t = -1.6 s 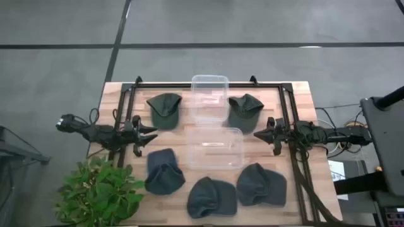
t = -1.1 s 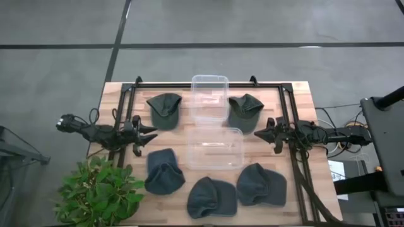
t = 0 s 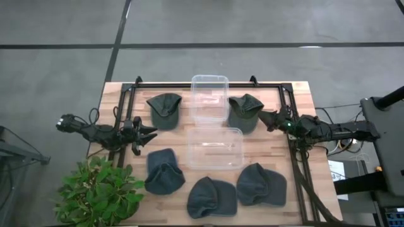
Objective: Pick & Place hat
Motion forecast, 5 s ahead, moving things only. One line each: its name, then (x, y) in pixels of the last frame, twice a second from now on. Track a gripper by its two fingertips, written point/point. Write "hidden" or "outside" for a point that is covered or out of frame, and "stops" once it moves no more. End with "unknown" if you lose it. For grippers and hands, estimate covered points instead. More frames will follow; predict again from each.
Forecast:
dark green cap: (244, 113) (244, 113) (244, 112) (244, 111) (242, 107) (234, 93) (226, 80) (210, 85) (209, 92) (209, 95) (209, 98)
robot's left gripper: (157, 131)/(157, 136) (157, 131)/(157, 135) (157, 131)/(157, 135) (157, 131)/(157, 135) (157, 131)/(157, 135) (157, 131)/(157, 136) (158, 131)/(158, 136) (157, 131)/(157, 135) (157, 130)/(156, 134) (157, 130)/(156, 133) (154, 122)/(154, 123)
robot's right gripper: (256, 112)/(255, 114) (263, 117)/(269, 119) (257, 121)/(262, 123) (254, 119)/(256, 120) (257, 110)/(257, 110) (268, 90)/(268, 90) (244, 81)/(244, 81) (222, 88)/(222, 88) (223, 94)/(223, 94) (220, 96)/(225, 96) (216, 91)/(222, 90)

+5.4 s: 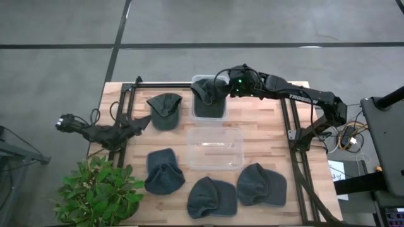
dark green cap: (165, 111) (165, 111) (165, 111) (165, 111) (165, 111) (165, 111) (165, 111) (167, 104) (162, 83) (168, 70) (179, 70)
robot's left gripper: (152, 119)/(152, 118) (153, 118)/(154, 117) (141, 115)/(145, 114) (143, 121)/(147, 120) (144, 120)/(148, 119) (149, 119)/(153, 118) (153, 121)/(156, 120) (155, 111)/(155, 111) (148, 94)/(149, 94) (157, 84)/(157, 84) (168, 85)/(168, 85)
robot's right gripper: (213, 89)/(219, 88) (213, 90)/(219, 89) (213, 90)/(219, 89) (212, 90)/(218, 88) (211, 91)/(217, 90) (211, 91)/(217, 90) (211, 91)/(217, 89) (211, 91)/(217, 89) (209, 91)/(214, 89) (201, 87)/(206, 85) (201, 79)/(206, 78)

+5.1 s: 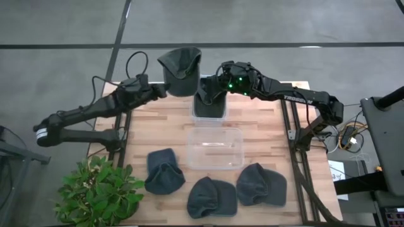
dark green cap: (181, 71) (190, 75) (193, 74) (207, 76) (209, 82) (208, 88) (207, 93) (206, 98) stops
robot's left gripper: (170, 85)/(170, 85) (178, 87)/(178, 87) (179, 87)/(179, 87) (171, 81)/(173, 81) stops
robot's right gripper: (201, 79)/(206, 78) (200, 83)/(206, 82) (206, 86)/(206, 86) (219, 86)/(220, 86) (222, 91)/(222, 91) (218, 101)/(218, 101) (217, 105)/(217, 104) (214, 105)/(219, 104) (213, 99)/(220, 98) (216, 95)/(223, 93) (231, 114)/(235, 111)

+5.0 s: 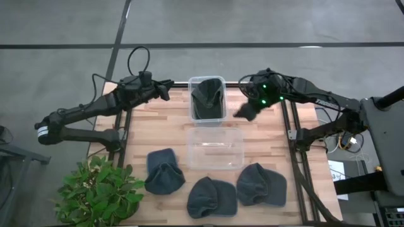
navy blue cap: (261, 186) (261, 186) (261, 186) (261, 186) (261, 186) (261, 186) (261, 186) (261, 186) (267, 186) (272, 185) (269, 183)
robot's right gripper: (234, 117)/(237, 114) (262, 144)/(266, 138) (276, 164)/(278, 157) (276, 170)/(278, 162) (274, 174)/(276, 167) (274, 176)/(275, 169) (272, 176)/(273, 171) (273, 175)/(273, 174) (278, 173)/(278, 173) (284, 170)/(284, 170) (283, 168)/(283, 168)

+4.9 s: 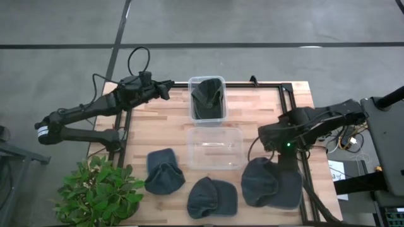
navy blue cap: (271, 185) (259, 178) (229, 144) (214, 140) (209, 148) (217, 149) (218, 152) stops
robot's right gripper: (284, 168)/(284, 168) (276, 163)/(276, 163) (249, 131)/(249, 131) (231, 126)/(231, 126) (222, 132)/(222, 132) (228, 134)/(228, 134) (230, 137)/(230, 134) (228, 136)/(229, 127) (233, 139)/(233, 131) (238, 163)/(237, 152) (232, 196)/(232, 186)

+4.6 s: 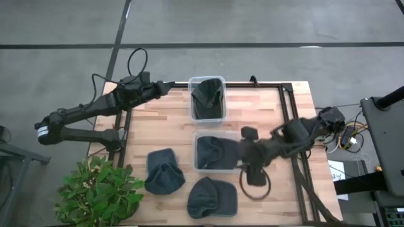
navy blue cap: (211, 198) (211, 198) (211, 198) (211, 198) (209, 202) (203, 205) (202, 184) (204, 145) (209, 139) (213, 141) (216, 142)
robot's left gripper: (172, 83)/(174, 83) (175, 88)/(177, 87) (176, 89)/(177, 88) stops
robot's right gripper: (236, 168)/(235, 157) (231, 204)/(231, 193) (225, 221)/(226, 211) (224, 219)/(225, 210) (223, 215)/(223, 215) (222, 220)/(222, 220) (226, 190)/(226, 190) (223, 155)/(223, 155) (223, 153)/(223, 153) (229, 156)/(229, 156) (244, 151)/(244, 151)

